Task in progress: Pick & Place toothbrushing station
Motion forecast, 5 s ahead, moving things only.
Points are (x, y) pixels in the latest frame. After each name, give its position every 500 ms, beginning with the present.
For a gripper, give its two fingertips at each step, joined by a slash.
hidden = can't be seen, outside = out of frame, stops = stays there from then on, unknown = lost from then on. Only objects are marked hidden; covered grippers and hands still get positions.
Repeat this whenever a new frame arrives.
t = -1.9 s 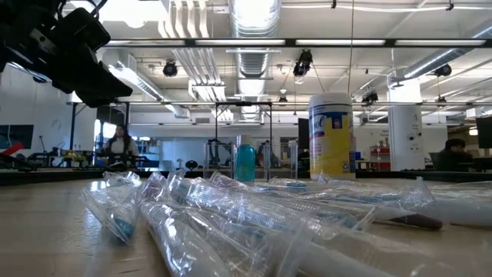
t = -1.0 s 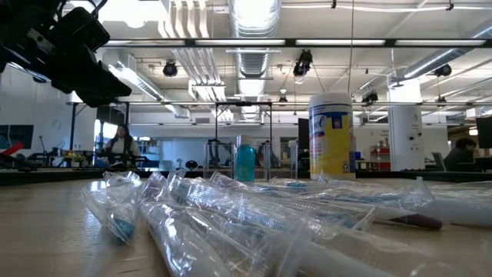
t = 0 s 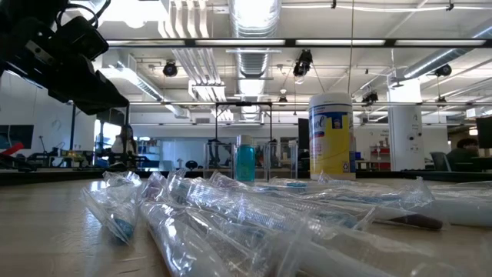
small blue mouthwash bottle: hidden hidden hidden hidden hidden hidden (461, 11) (428, 24) (387, 40) (345, 57) (285, 74)
robot's right gripper: outside outside outside outside outside outside outside outside/(490, 31) (442, 13)/(431, 24) (346, 38)/(346, 42) (278, 56)/(281, 59)

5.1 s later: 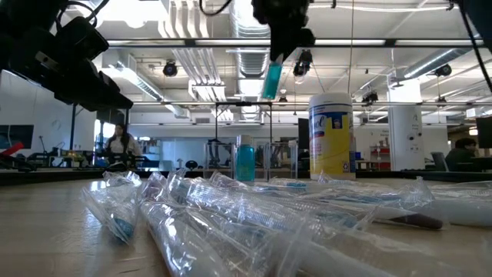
small blue mouthwash bottle: (273, 77) (263, 110) (258, 115) (258, 128) (258, 142) (258, 153) (258, 159) stops
robot's left gripper: (131, 102)/(130, 101) (131, 102)/(130, 102) (131, 102)/(130, 102) (131, 102)/(130, 102) (131, 102)/(130, 102) (131, 102)/(130, 102) (131, 102)/(130, 102) (128, 112)/(127, 111) (127, 113)/(127, 113) (127, 113)/(127, 113) (132, 103)/(131, 102)
robot's right gripper: (272, 64)/(275, 67) (262, 95)/(266, 97) (256, 100)/(260, 102) (255, 118)/(260, 119) (256, 133)/(261, 134) (255, 142)/(260, 143) (253, 144)/(259, 145) (252, 140)/(262, 142) (250, 110)/(259, 114) outside outside

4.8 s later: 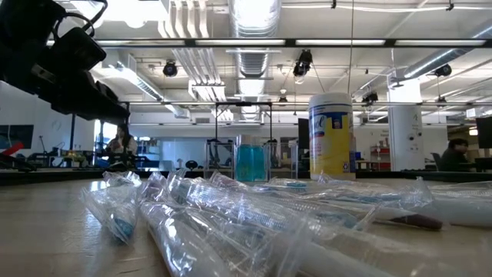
robot's left gripper: (128, 112)/(127, 112) (133, 99)/(132, 99) (133, 99)/(132, 99) (134, 97)/(133, 96) (134, 97)/(133, 97) (134, 97)/(133, 97) (133, 98)/(133, 98) (133, 100)/(132, 100) (133, 100)/(132, 100) (133, 99)/(132, 99) (134, 94)/(134, 94)

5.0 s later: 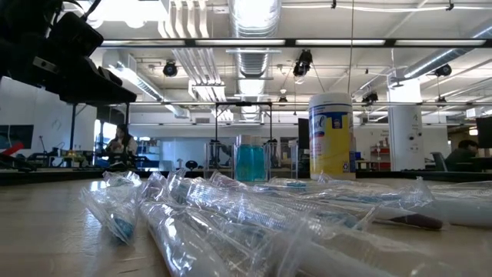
small blue mouthwash bottle: hidden hidden hidden hidden hidden hidden hidden (381, 38) (334, 49) (288, 60) (268, 87)
robot's left gripper: (134, 94)/(134, 94) (134, 94)/(134, 94) (134, 94)/(134, 94) (134, 94)/(134, 94) (134, 94)/(134, 94) (134, 94)/(134, 94) (134, 94)/(134, 94) (134, 94)/(134, 94) (134, 95)/(134, 95) (132, 103)/(131, 103) (130, 107)/(129, 107)
robot's right gripper: outside outside outside outside outside outside (426, 5)/(416, 15) (412, 16)/(405, 25) (349, 10)/(349, 16) (286, 43)/(289, 47) (264, 75)/(267, 77)

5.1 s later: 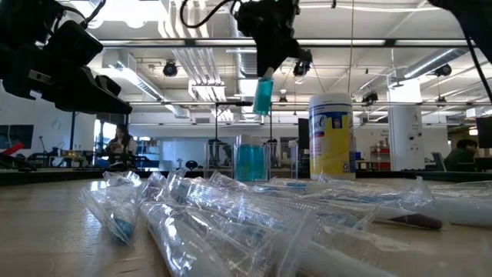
small blue mouthwash bottle: (264, 92) (263, 111) (259, 115) (259, 127) (257, 139) (254, 155) (252, 158) stops
robot's left gripper: (130, 107)/(129, 107) (129, 110)/(128, 110) (129, 111)/(128, 111) (129, 111)/(128, 111) (128, 112)/(128, 111) (128, 112)/(128, 112) (128, 113)/(127, 113) (128, 113)/(127, 113) (127, 113)/(127, 113) stops
robot's right gripper: (260, 78)/(264, 80) (258, 97)/(262, 99) (254, 101)/(258, 102) (255, 114)/(259, 116) (253, 124)/(257, 125) (257, 139)/(262, 140) (256, 144)/(261, 145) (254, 144)/(261, 145) (253, 144)/(262, 145) (254, 141)/(264, 143) (260, 125)/(269, 127)

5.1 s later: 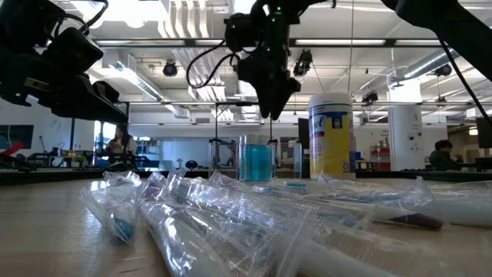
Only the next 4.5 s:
robot's left gripper: (126, 116)/(126, 116) (127, 115)/(126, 115) (128, 113)/(127, 113) (132, 108)/(132, 107) (141, 88)/(141, 88) (143, 84)/(143, 84) (145, 86)/(145, 86) (146, 87)/(146, 86) (146, 76)/(146, 75) (121, 100)/(121, 99)
robot's right gripper: (265, 117)/(274, 119) outside outside outside (362, 6)/(362, 6) (388, 24)/(387, 25) (427, 9)/(427, 9) (395, 34)/(395, 34) (394, 45)/(394, 46) (394, 47)/(393, 47)

